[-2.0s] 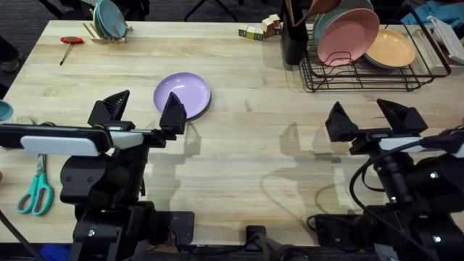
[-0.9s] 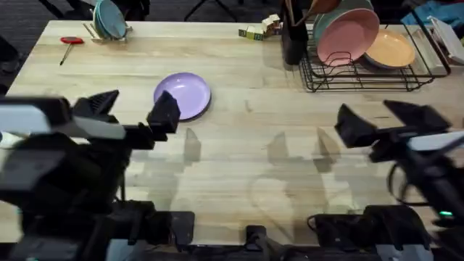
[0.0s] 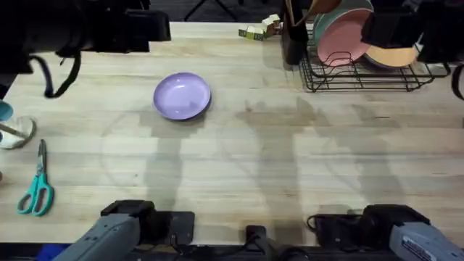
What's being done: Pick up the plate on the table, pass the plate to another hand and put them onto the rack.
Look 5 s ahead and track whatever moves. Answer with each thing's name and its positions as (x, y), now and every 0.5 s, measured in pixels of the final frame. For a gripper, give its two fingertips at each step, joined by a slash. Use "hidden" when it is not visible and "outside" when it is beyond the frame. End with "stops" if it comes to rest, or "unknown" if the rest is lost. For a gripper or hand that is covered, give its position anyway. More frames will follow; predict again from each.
purple plate: (182, 96) (182, 96) (182, 96) (182, 96) (182, 96) (182, 96) (187, 90) (199, 75) (212, 46) (221, 32) (223, 32)
left gripper: (103, 15)/(167, 15) (106, 23)/(170, 23) (106, 56)/(162, 56) (122, 87)/(161, 86) (135, 94)/(161, 93) (147, 96)/(161, 96) (159, 89)/(165, 89) (171, 69)/(176, 69) (181, 30)/(186, 30) (190, 8)/(195, 7) (193, 6)/(198, 5)
right gripper: (366, 18)/(420, 16) (365, 20)/(419, 18) (357, 31)/(409, 30) (355, 33)/(407, 32) (355, 35)/(407, 33) (354, 37)/(406, 35) (354, 35)/(406, 34) (355, 30)/(407, 27) (348, 16)/(394, 10) (322, 12)/(356, 0) (288, 22)/(306, 0)

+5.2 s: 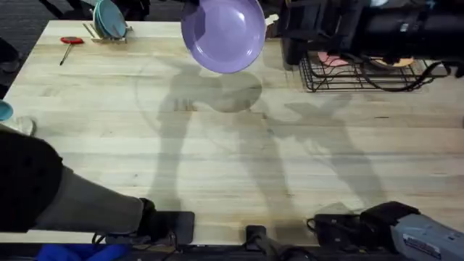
purple plate: (223, 32) (223, 31) (222, 31) (222, 32) (222, 33) (222, 36) (243, 37) (320, 18) (382, 4) (385, 9) (389, 14)
right gripper: (274, 28)/(284, 0) (267, 31)/(265, 3) (260, 38)/(261, 20) (253, 44)/(256, 37) (251, 47)/(253, 44) (252, 48)/(254, 45) (275, 46)/(278, 44) (365, 28)/(368, 28) (434, 14)/(437, 16) (423, 16)/(427, 19) (412, 19)/(416, 21)

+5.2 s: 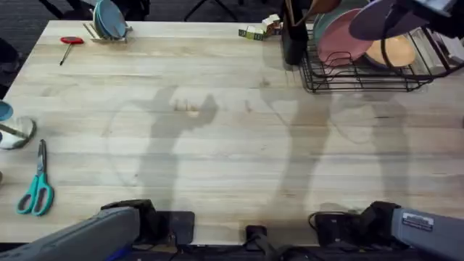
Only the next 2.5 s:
purple plate: (390, 16) (353, 39) (351, 42) stops
right gripper: (407, 20)/(412, 22) (371, 43)/(376, 41) (364, 55)/(372, 45) (358, 59)/(371, 40) (351, 45)/(375, 23) (345, 30)/(378, 15)

